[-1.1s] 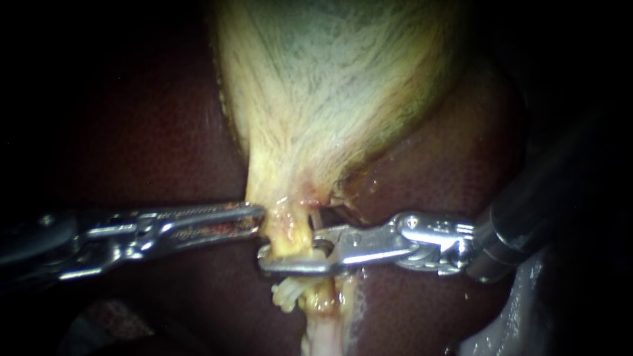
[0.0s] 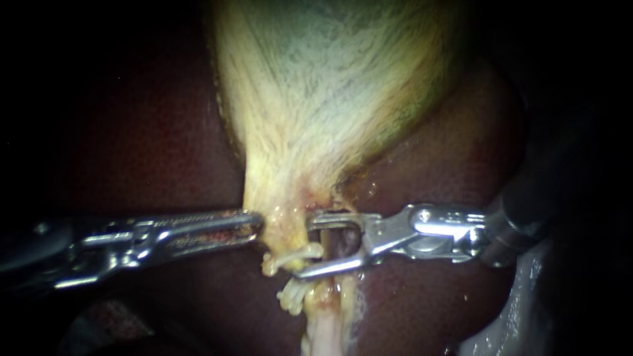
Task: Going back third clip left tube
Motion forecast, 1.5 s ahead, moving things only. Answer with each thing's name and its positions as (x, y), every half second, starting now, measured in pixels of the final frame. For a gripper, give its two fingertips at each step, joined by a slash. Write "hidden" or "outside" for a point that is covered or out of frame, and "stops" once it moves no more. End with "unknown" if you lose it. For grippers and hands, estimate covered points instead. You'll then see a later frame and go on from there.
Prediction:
white surgical clip: (292, 258) (289, 253) (296, 250) (311, 250)
left gripper (forceps): (263, 219)/(258, 234) (262, 209)/(257, 225) (270, 206)/(265, 222) (296, 208)/(290, 223)
right gripper (clip applier): (296, 276)/(310, 222) (356, 268)/(352, 210) (376, 257)/(371, 197) (377, 258)/(372, 198)

